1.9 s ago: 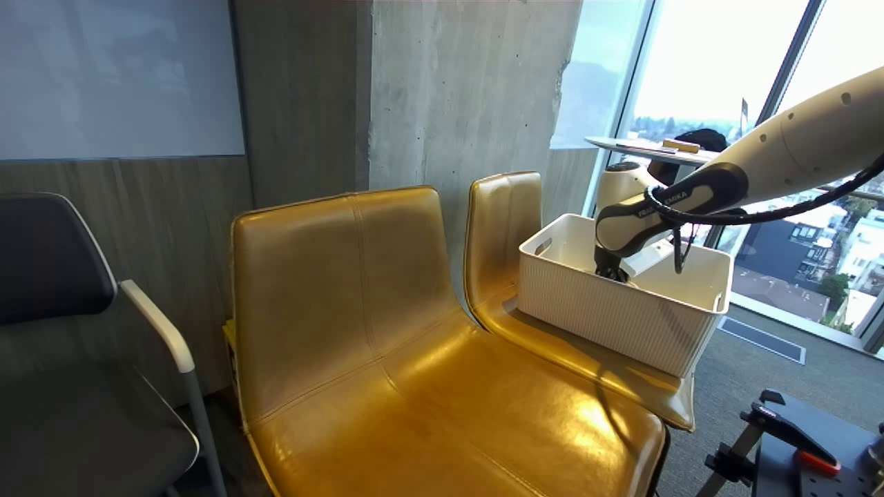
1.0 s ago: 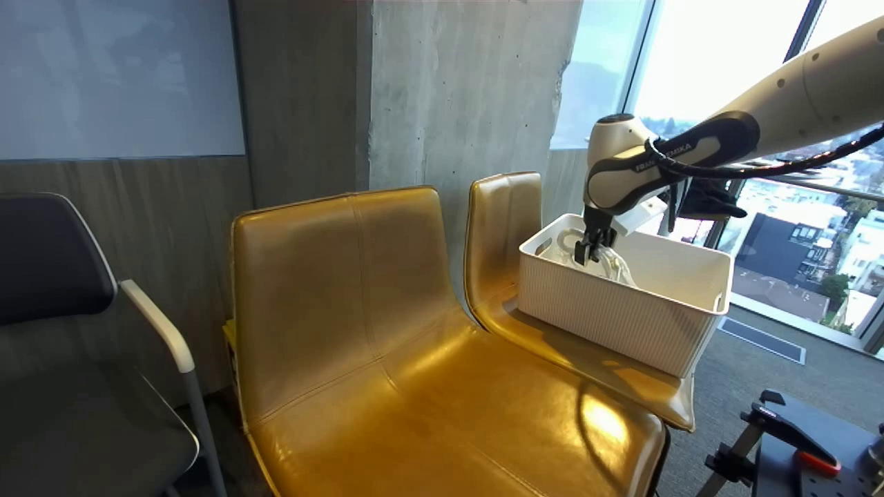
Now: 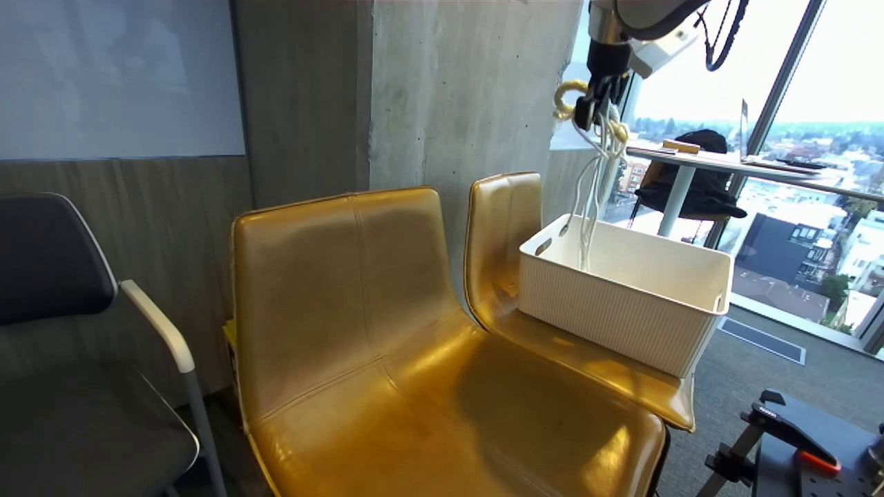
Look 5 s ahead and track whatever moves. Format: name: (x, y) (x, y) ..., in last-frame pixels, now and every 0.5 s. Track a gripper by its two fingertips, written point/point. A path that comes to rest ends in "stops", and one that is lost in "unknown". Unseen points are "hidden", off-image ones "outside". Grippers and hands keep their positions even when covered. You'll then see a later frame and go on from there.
thick cream rope: (591, 149) (538, 103) (498, 108) (476, 187) (462, 263) (471, 328) (479, 385) stops
long thin white cord: (593, 178) (537, 132) (499, 134) (486, 207) (482, 277) (502, 337) (519, 390) (519, 394) stops
gripper: (596, 129)/(596, 129) (546, 43)/(546, 43) (464, 3)/(464, 3) (453, 105)/(453, 105) (478, 225)/(478, 225) (503, 288)/(496, 294) (561, 244)/(535, 264) (628, 210)/(603, 229) (639, 236)/(619, 254) (628, 255)/(607, 272) (639, 275)/(617, 291)

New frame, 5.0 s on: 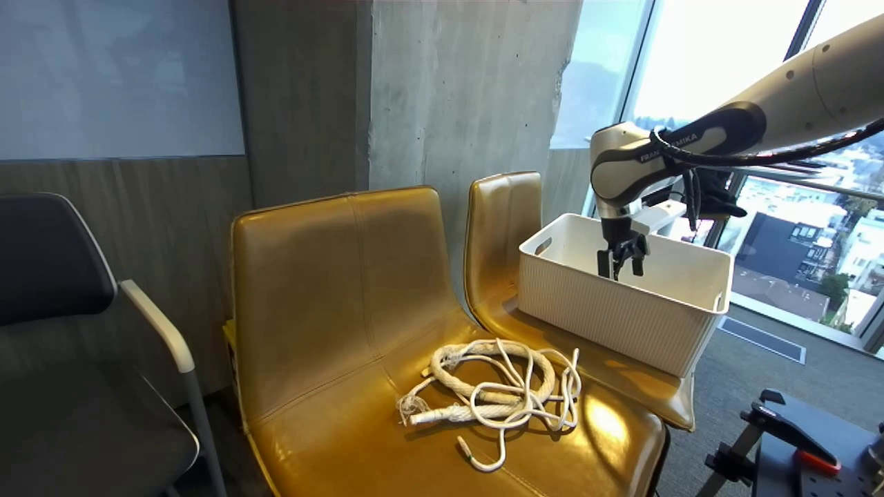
braided white rope: hidden hidden hidden hidden hidden hidden hidden hidden (597, 284) (602, 265) (586, 230)
short thin white rope: hidden hidden hidden hidden hidden hidden hidden hidden hidden (605, 276) (599, 233)
gripper: (639, 275)/(617, 291) (630, 295)/(608, 310) (617, 291)/(595, 306) (609, 289)/(587, 304) (604, 280)/(586, 299) (605, 289)/(590, 308) (605, 294)/(598, 302) (602, 301)/(602, 301) (592, 285)/(592, 285) (603, 269)/(603, 269) (601, 229)/(601, 229)

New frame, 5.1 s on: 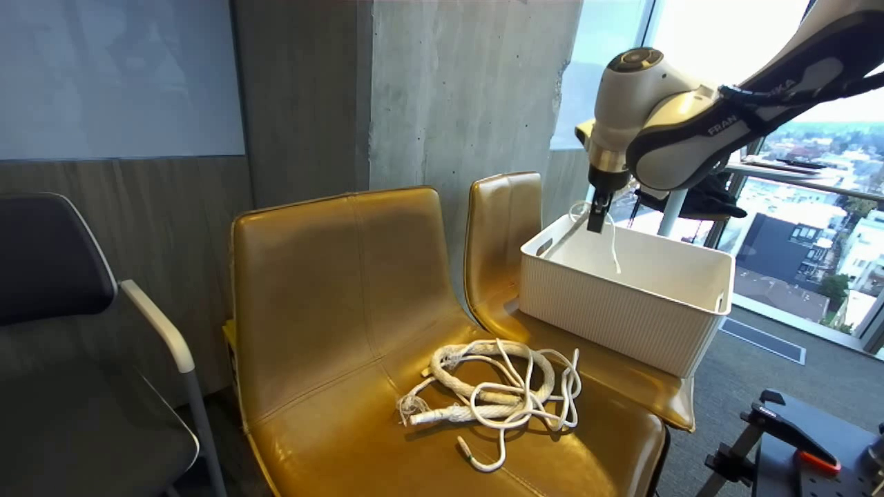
braided white rope: (584, 225) (550, 178) (510, 175) (487, 206) (449, 256) (414, 318) (430, 323) (437, 358) (427, 381) stops
short thin white rope: (598, 226) (561, 157) (513, 144) (480, 190) (438, 235) (422, 261) (474, 270) (484, 323) (500, 325) (528, 289) (517, 324)
gripper: (599, 220)/(599, 220) (568, 136)/(568, 136) (511, 124)/(511, 124) (477, 172)/(477, 172) (441, 204)/(441, 204) (425, 228)/(425, 228) (489, 248)/(489, 248) (488, 307)/(481, 321) (515, 268)/(500, 298) (530, 245)/(524, 270) (518, 267)/(530, 287)

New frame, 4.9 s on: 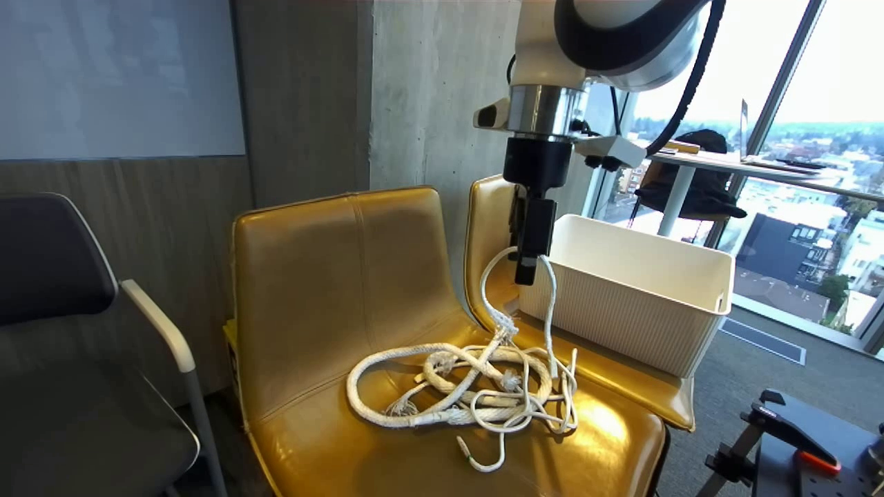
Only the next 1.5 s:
short thin white rope: (522, 300) (501, 390) (498, 402) (496, 406)
gripper: (516, 261)/(524, 283) (527, 255)/(544, 263) (519, 257)/(536, 265) (519, 256)/(535, 265)

